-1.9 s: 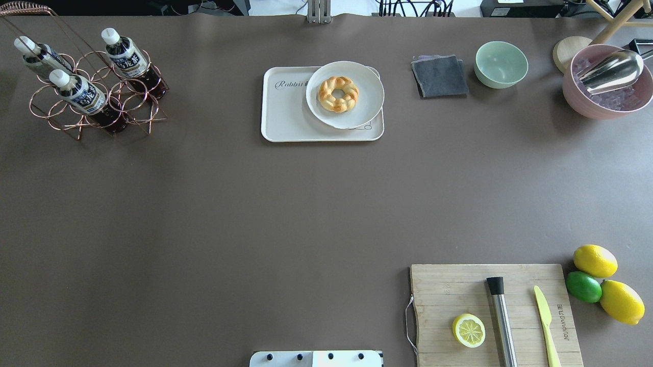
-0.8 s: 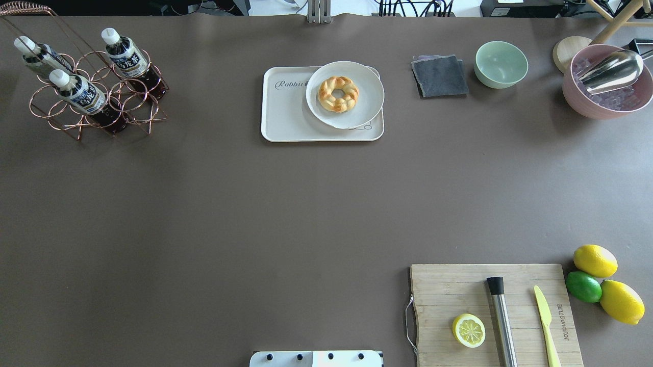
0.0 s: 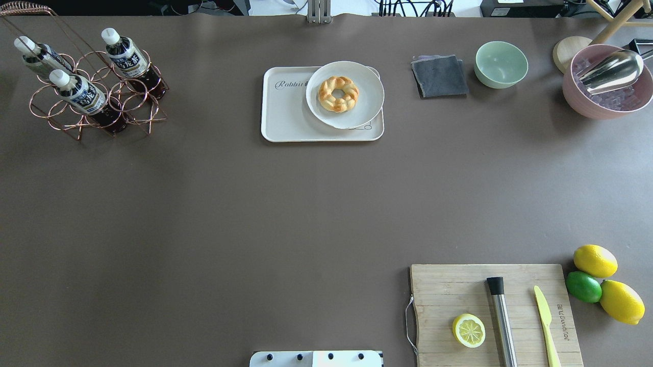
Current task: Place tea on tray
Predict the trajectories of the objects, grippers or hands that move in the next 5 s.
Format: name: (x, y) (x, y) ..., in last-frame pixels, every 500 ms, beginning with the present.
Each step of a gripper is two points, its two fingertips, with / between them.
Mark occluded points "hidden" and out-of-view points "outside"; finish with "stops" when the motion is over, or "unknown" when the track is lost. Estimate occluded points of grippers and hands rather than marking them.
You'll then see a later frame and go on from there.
robot's left gripper: outside outside outside outside outside outside/(31, 101) (23, 80)/(72, 83) (40, 80)/(85, 83) (43, 81)/(85, 86) (40, 79)/(82, 85) (39, 78)/(76, 83)

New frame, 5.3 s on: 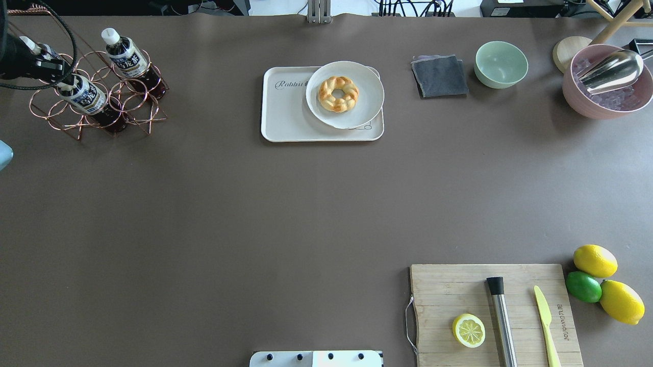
dark tea bottle with white cap: (89, 100) (78, 81) (67, 62) (76, 61) (98, 73) (188, 129) (241, 149) (291, 168) (326, 191) (327, 199) (328, 207)
robot's left gripper: (51, 79)/(72, 82) (54, 69)/(69, 71) (30, 34)/(47, 34) (2, 8)/(21, 9) (48, 35)/(68, 34) (155, 97)/(174, 95) (242, 129)/(262, 127) (292, 150)/(311, 148) (318, 174)/(335, 173) (319, 188)/(335, 187) (315, 191)/(336, 190)

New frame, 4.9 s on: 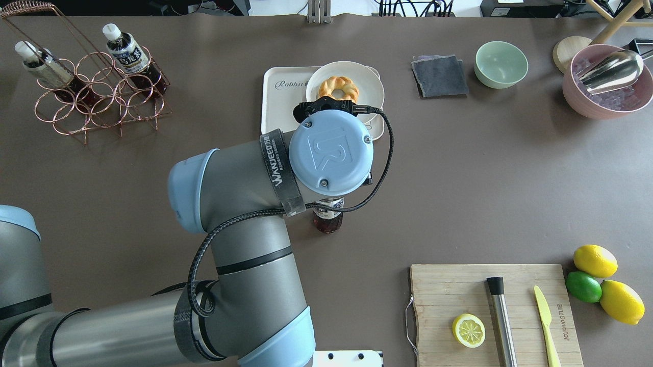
robot's left gripper: (317, 191)/(335, 190) (303, 190)/(351, 188) (292, 167)/(342, 166) (203, 126)/(253, 130) (127, 106)/(178, 109) (60, 100)/(112, 100) outside outside outside stops
robot's right gripper: outside outside outside outside (596, 100)/(638, 106) (496, 106)/(540, 110) (403, 153)/(449, 155) (357, 183)/(406, 182) (315, 196)/(365, 195) (308, 196)/(355, 195) (303, 192)/(346, 190)

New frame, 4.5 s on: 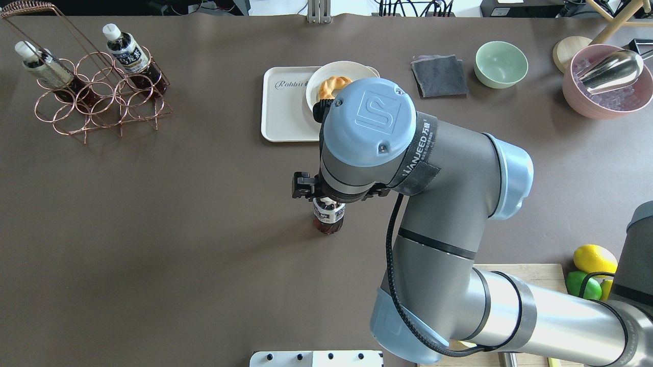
robot's right gripper: (308, 196)/(354, 195) (304, 192)/(346, 190) (317, 193)/(339, 192) (320, 177)/(337, 177) (297, 116)/(315, 116) (269, 69)/(286, 70) (267, 56)/(283, 56) (269, 55)/(284, 55) (265, 55)/(281, 56) (260, 53)/(287, 56) (246, 40)/(290, 45)

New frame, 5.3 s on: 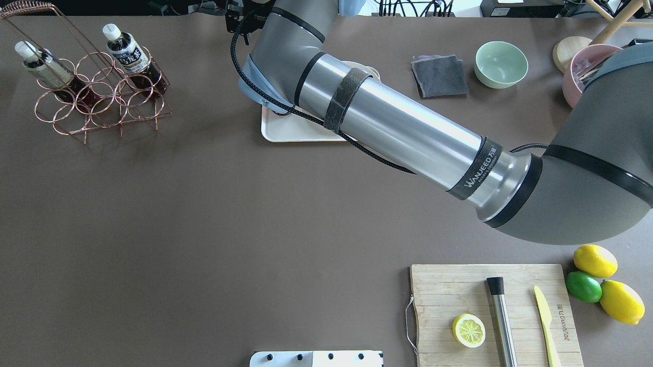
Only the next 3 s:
robot's right gripper: (269, 48)/(316, 53) (393, 84)/(442, 78) (559, 107)/(606, 90) outside outside outside outside

